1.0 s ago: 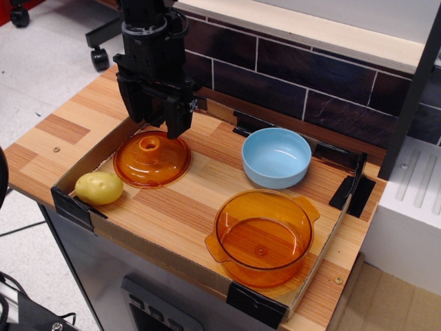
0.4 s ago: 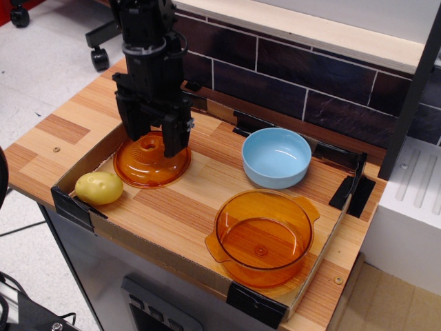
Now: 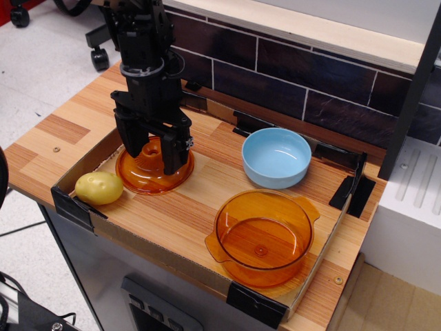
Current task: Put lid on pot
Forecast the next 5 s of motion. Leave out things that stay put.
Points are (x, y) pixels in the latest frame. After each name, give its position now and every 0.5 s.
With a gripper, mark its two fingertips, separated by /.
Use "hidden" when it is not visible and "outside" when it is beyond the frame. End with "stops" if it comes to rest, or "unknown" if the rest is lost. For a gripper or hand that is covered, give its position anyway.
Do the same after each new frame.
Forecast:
orange transparent lid: (155, 164) (154, 164) (151, 160) (164, 152) (196, 167) (230, 196) (259, 221) (271, 230) (272, 230) (265, 228) (260, 227)
black robot gripper: (134, 157)/(170, 173) (136, 153)/(163, 165) (134, 150)/(156, 158) (146, 140)/(169, 148) (177, 154)/(202, 162) (211, 183)/(238, 192) (241, 211)/(269, 222) (254, 222)/(282, 234) (255, 221)/(283, 232) (244, 213)/(278, 228) (223, 190)/(276, 211)

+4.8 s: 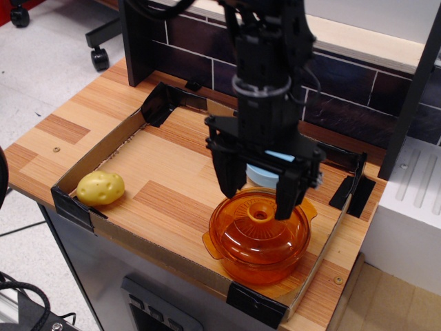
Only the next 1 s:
black robot gripper: (229, 197)/(282, 219) (215, 180)/(267, 201) (200, 163)/(251, 183)

